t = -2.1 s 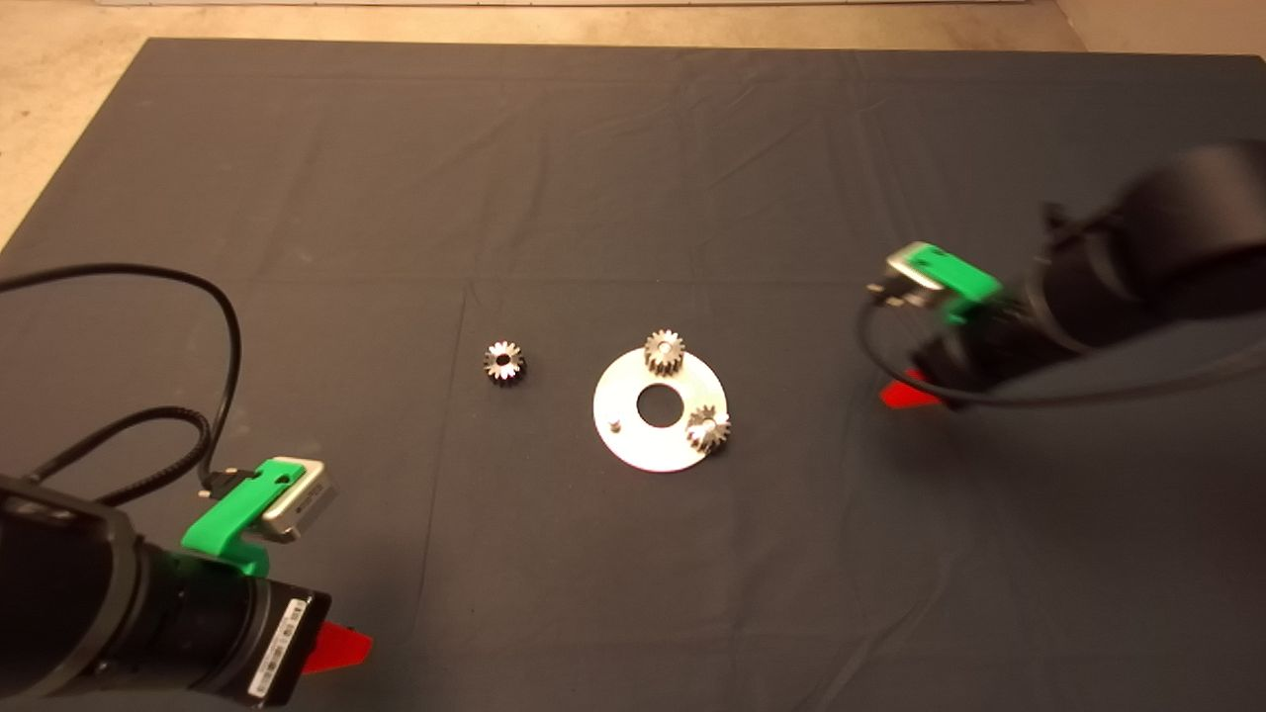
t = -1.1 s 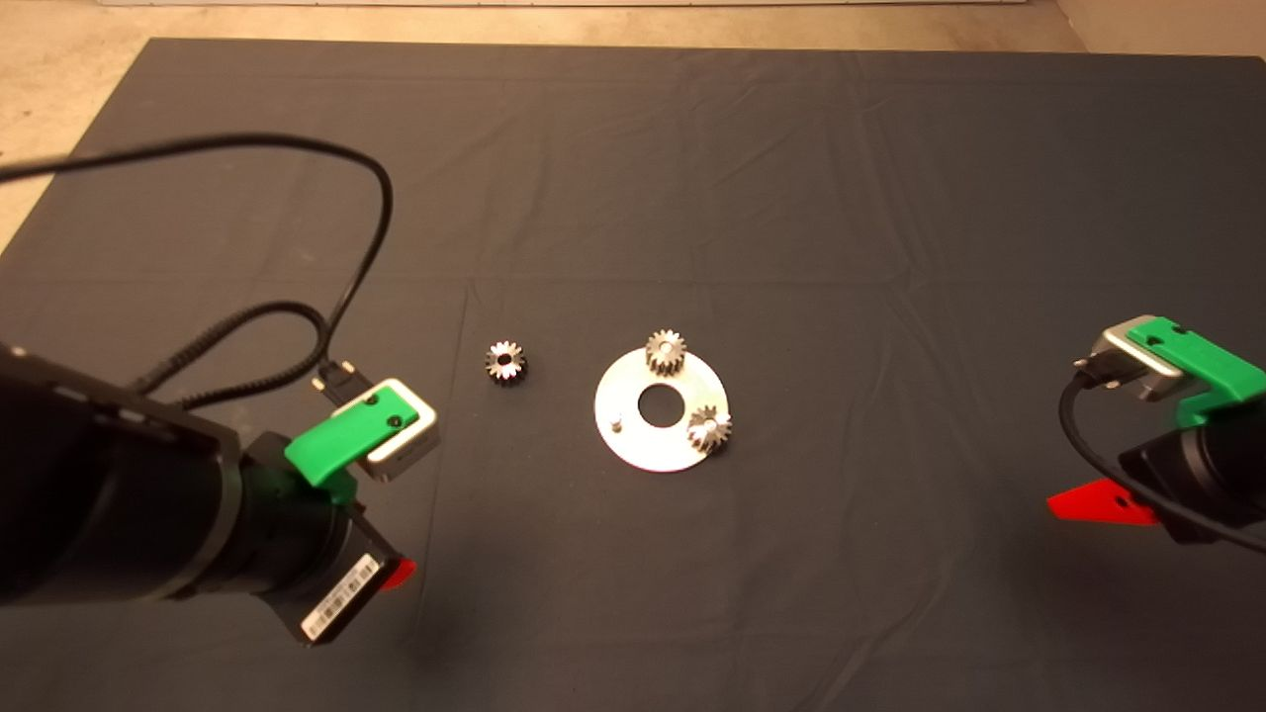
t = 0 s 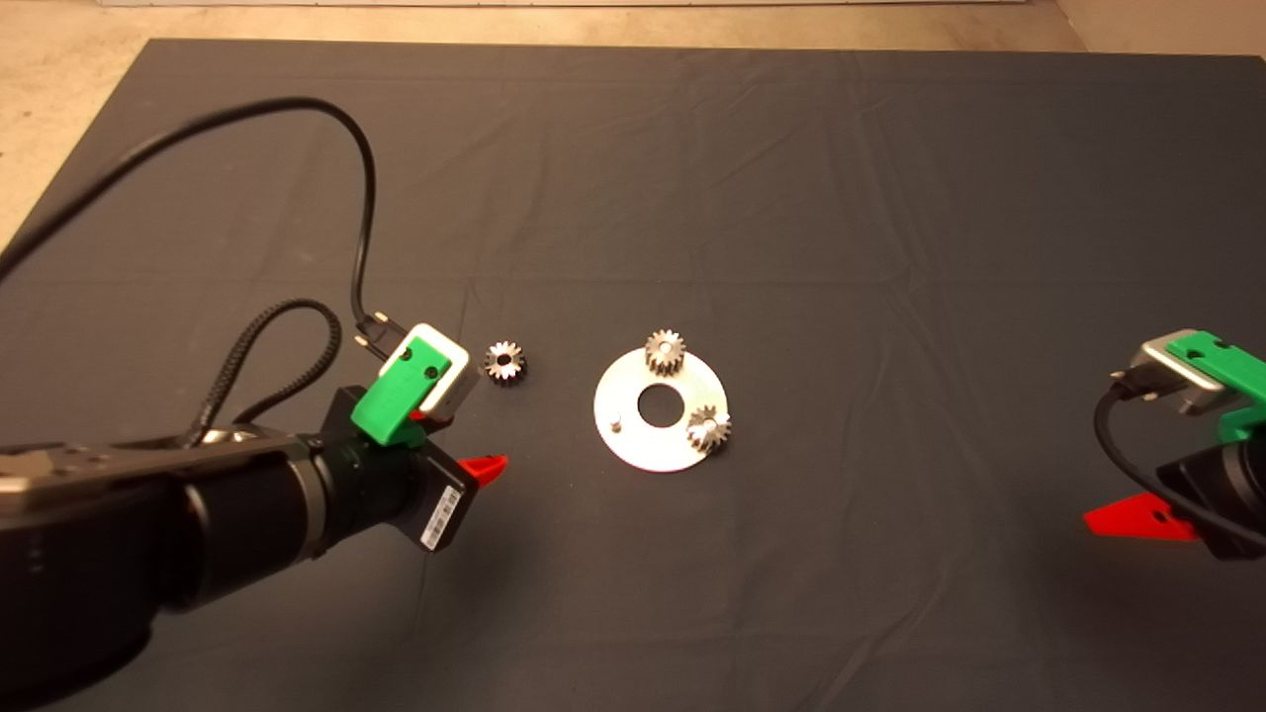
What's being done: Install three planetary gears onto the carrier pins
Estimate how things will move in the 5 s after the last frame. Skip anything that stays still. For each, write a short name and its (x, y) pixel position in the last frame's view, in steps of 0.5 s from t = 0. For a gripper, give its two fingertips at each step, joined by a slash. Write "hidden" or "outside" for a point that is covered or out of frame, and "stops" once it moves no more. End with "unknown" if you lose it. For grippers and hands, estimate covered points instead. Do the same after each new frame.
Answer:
robot's left gripper: (455, 427)/(496, 457) (503, 400)/(539, 424) (518, 384)/(551, 409) (506, 372)/(538, 397) (500, 367)/(531, 394) (484, 351)/(513, 378) (485, 351)/(515, 377) (497, 346)/(525, 372) (494, 340)/(523, 364) (496, 355)/(524, 379) (498, 370)/(523, 395)
robot's right gripper: (1100, 521)/(1171, 495) (1127, 534)/(1201, 512) (1165, 544)/(1242, 523) (1207, 550)/outside (1239, 561)/outside stops

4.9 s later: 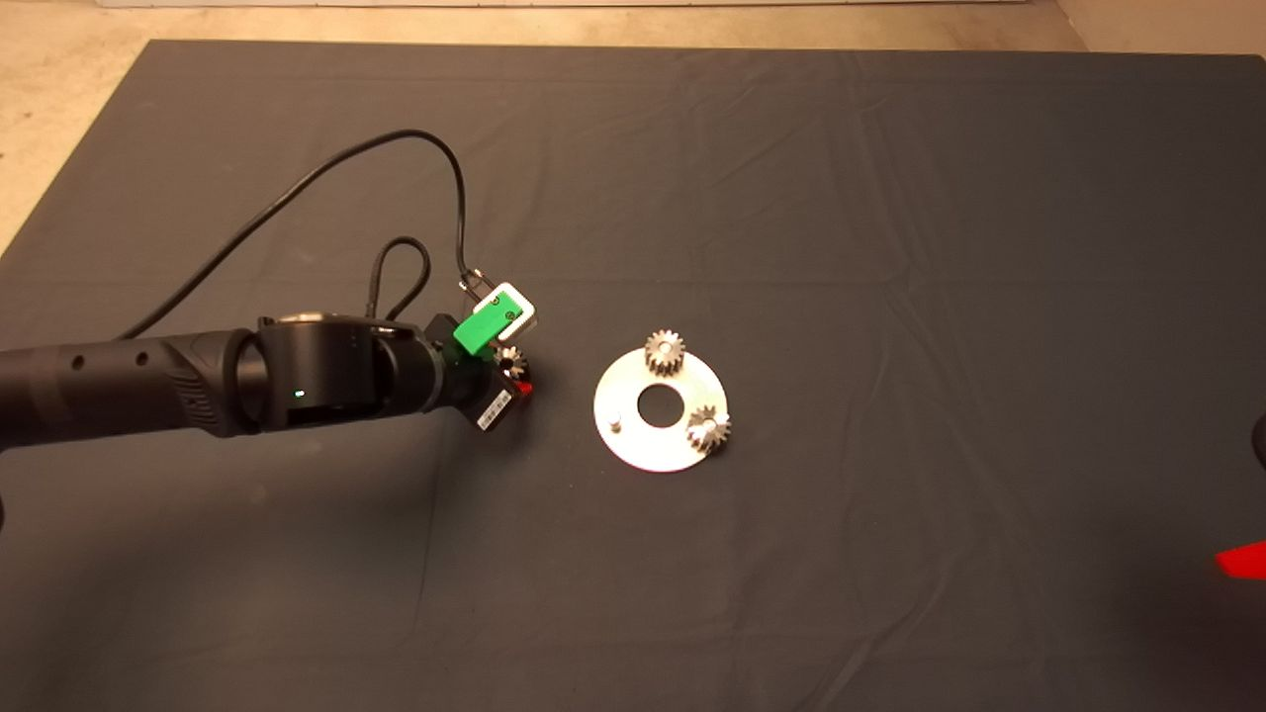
small silver planetary gear: (508, 364) (513, 370) (518, 374) (522, 376) (524, 375) (524, 369) (532, 376) (552, 400) (601, 422) (613, 414) (606, 406)
robot's left gripper: (497, 365)/(523, 391) (499, 375)/(520, 398) (508, 382)/(527, 401) (509, 383)/(526, 401) (511, 382)/(527, 399) (513, 383)/(526, 397) (513, 382)/(524, 394) (541, 409)/(552, 423) (583, 424)/(593, 438) (598, 418)/(609, 432) (589, 407)/(599, 420)

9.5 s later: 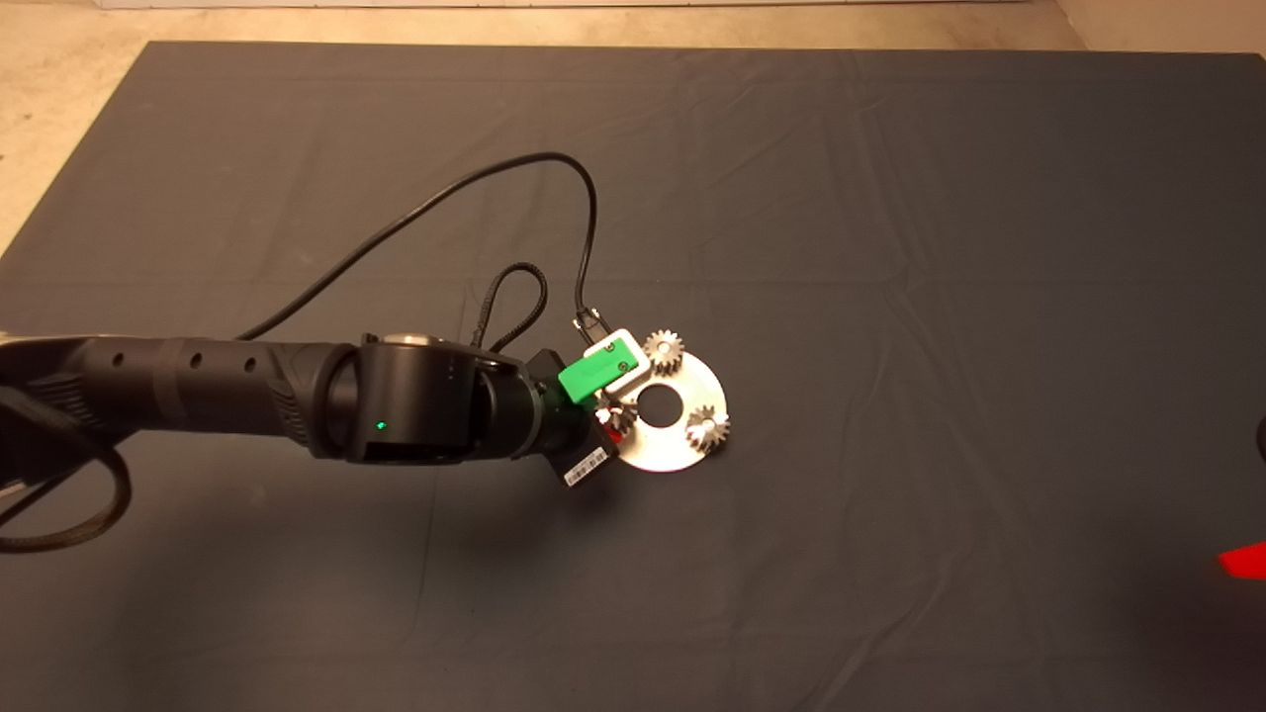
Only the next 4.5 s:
robot's left gripper: (598, 415)/(607, 428) (593, 418)/(602, 431) (594, 418)/(603, 432) (593, 416)/(605, 434) (592, 415)/(605, 436) (592, 415)/(605, 436) (593, 415)/(607, 437) (591, 414)/(609, 441) (536, 411)/(557, 436) (404, 507)/(437, 525)
robot's right gripper: (1240, 562)/outside (1240, 562)/outside (1240, 562)/outside (1240, 562)/outside (1240, 562)/outside (1241, 562)/outside (1241, 562)/outside (1242, 563)/outside (1205, 546)/outside (1064, 558)/(1124, 520)

